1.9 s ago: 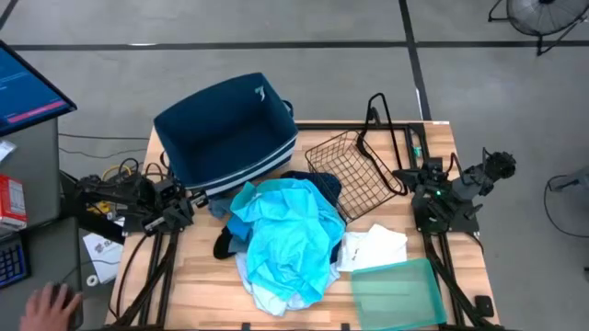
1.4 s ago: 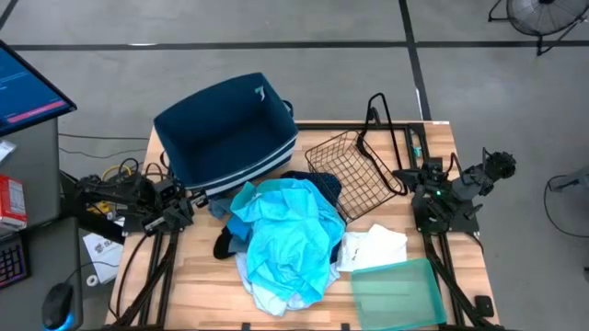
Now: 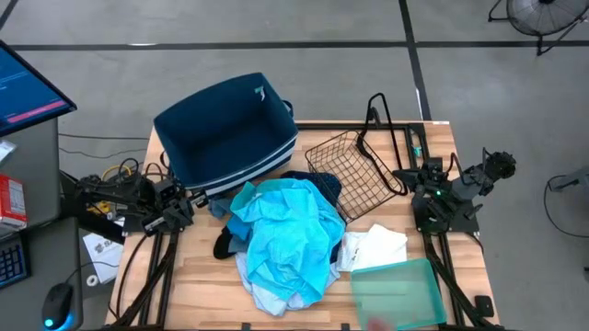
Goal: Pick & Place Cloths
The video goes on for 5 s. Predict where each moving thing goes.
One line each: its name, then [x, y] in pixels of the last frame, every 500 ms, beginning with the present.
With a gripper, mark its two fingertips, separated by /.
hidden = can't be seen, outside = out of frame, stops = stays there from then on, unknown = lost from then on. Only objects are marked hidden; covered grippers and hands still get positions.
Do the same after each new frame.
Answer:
robot's left gripper: [192, 223]/[192, 223] [192, 223]/[192, 223] [198, 226]/[198, 226] [208, 228]/[208, 228] [212, 225]/[212, 225] [189, 211]/[189, 211] [185, 206]/[185, 207] [191, 188]/[191, 188] [185, 179]/[182, 183] [238, 194]/[230, 206] [285, 223]/[283, 234]
robot's right gripper: [393, 171]/[393, 171] [393, 171]/[393, 171] [393, 171]/[393, 171] [393, 171]/[393, 171] [393, 171]/[393, 171] [399, 161]/[399, 161] [432, 132]/[431, 125] [398, 145]/[406, 129] [354, 182]/[361, 165] [344, 201]/[349, 183] [353, 223]/[354, 204]

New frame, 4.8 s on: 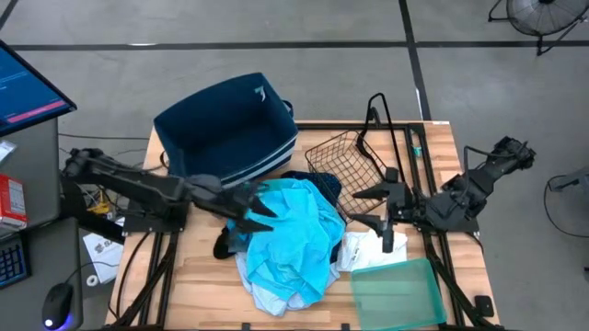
turquoise shirt: [289, 239] [289, 239] [289, 239] [287, 234] [284, 225] [281, 217] [265, 203] [245, 187] [225, 171] [220, 168] [220, 167]
robot's left gripper: [278, 220]/[275, 231] [290, 218]/[288, 231] [278, 211]/[277, 225] [274, 212]/[272, 224] [272, 207]/[272, 207] [253, 178]/[253, 178] [194, 142]/[194, 142] [180, 97]/[180, 97] [181, 84]/[181, 84] stops
robot's right gripper: [350, 216]/[352, 197] [355, 228]/[356, 209] [355, 228]/[356, 209] [355, 228]/[355, 209] [353, 225]/[354, 207] [345, 206]/[349, 189] [320, 209]/[325, 192] [289, 218]/[295, 194] [271, 216]/[279, 193] [261, 211]/[270, 190] [260, 204]/[260, 203]

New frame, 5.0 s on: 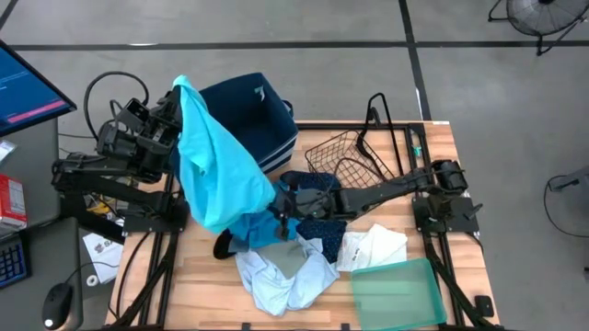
turquoise shirt: [220, 167] [266, 161] [308, 148] [343, 124] [351, 131] [358, 139] [342, 166] [347, 165] [347, 170] stops
robot's left gripper: [182, 82]/[182, 82] [191, 93]/[189, 98] [253, 128]/[258, 143] [285, 187]/[286, 203] [271, 169]/[275, 186] [240, 144]/[245, 161] stops
robot's right gripper: [260, 204]/[260, 203] [305, 154]/[305, 154] [362, 73]/[362, 73] [382, 50]/[382, 50] [410, 35]/[410, 35] [391, 86]/[391, 86] [378, 110]/[378, 110] [382, 100]/[382, 100] [343, 155]/[343, 155] [335, 168]/[335, 168] [353, 171]/[353, 171]

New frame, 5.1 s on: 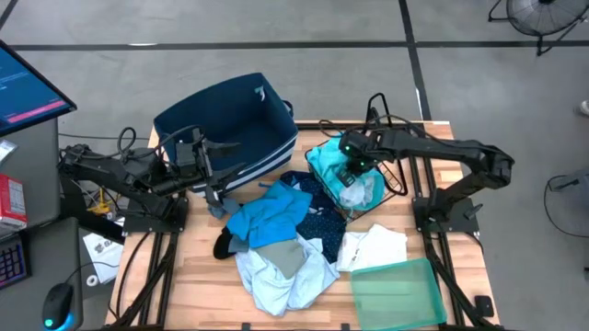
turquoise shirt: [346, 174] [346, 176] [346, 176] [346, 176] [347, 179] [347, 181] [347, 182] [348, 184] [352, 186] [356, 188] [357, 188]
black wire basket: [353, 175] [353, 175] [353, 175] [353, 175] [353, 176] [353, 177] [353, 178] [353, 179] [357, 182] [360, 185] [362, 186]
robot's right gripper: [350, 170]/[350, 170] [358, 184]/[358, 184] [354, 173]/[357, 168] [325, 157]/[330, 152] [349, 181]/[349, 181] [347, 184]/[347, 184] [319, 153]/[319, 153] [327, 175]/[327, 175] [343, 186]/[343, 186] [348, 176]/[351, 171] [358, 188]/[362, 183]

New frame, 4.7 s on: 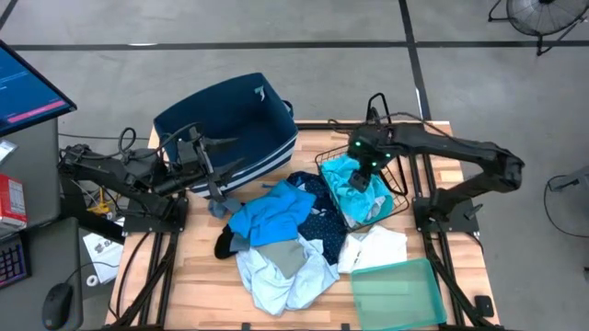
bright blue cloth: [272, 214] [272, 214] [272, 214] [272, 214] [272, 214] [272, 214] [272, 214] [272, 214] [272, 214] [277, 208] [284, 199]
robot's left gripper: [240, 140]/[247, 157] [240, 141]/[247, 157] [252, 149]/[259, 166] [268, 177]/[272, 197] [268, 211]/[269, 232] [271, 221]/[273, 240] [276, 210]/[281, 227] [284, 183]/[292, 197] [285, 195]/[291, 210] [289, 197]/[289, 199] [291, 182]/[291, 182]
robot's right gripper: [353, 183]/[359, 174] [364, 194]/[364, 193] [363, 200]/[363, 200] [357, 188]/[360, 183] [357, 186]/[362, 177] [357, 196]/[361, 188] [358, 202]/[361, 194] [358, 201]/[361, 194] [357, 201]/[360, 194] [357, 201]/[360, 194] [352, 200]/[355, 193]

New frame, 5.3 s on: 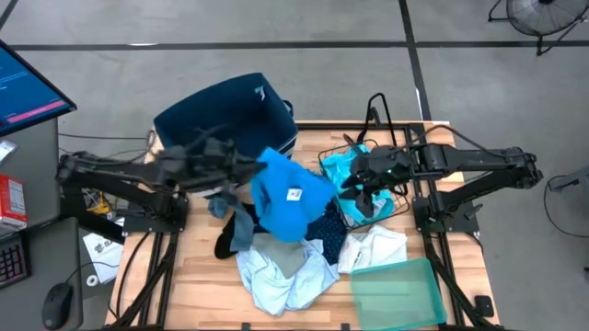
bright blue cloth: [288, 194] [269, 186] [250, 178] [235, 186] [236, 191] [239, 192] [267, 159] [340, 140] [361, 162] [365, 188] [364, 191]
robot's left gripper: [267, 161]/[267, 161] [243, 143]/[243, 143] [242, 148]/[242, 148] [244, 160]/[244, 160] [256, 166]/[256, 166] [256, 166]/[256, 166] [251, 159]/[251, 159] stops
robot's right gripper: [339, 196]/[340, 187] [305, 191]/[309, 174] [267, 183]/[270, 166] [239, 185]/[239, 167] [233, 186]/[231, 168] [237, 180]/[237, 179] [276, 147]/[276, 147] [347, 114]/[347, 114] [383, 146]/[383, 146] [369, 174]/[369, 174] [363, 187]/[363, 187]

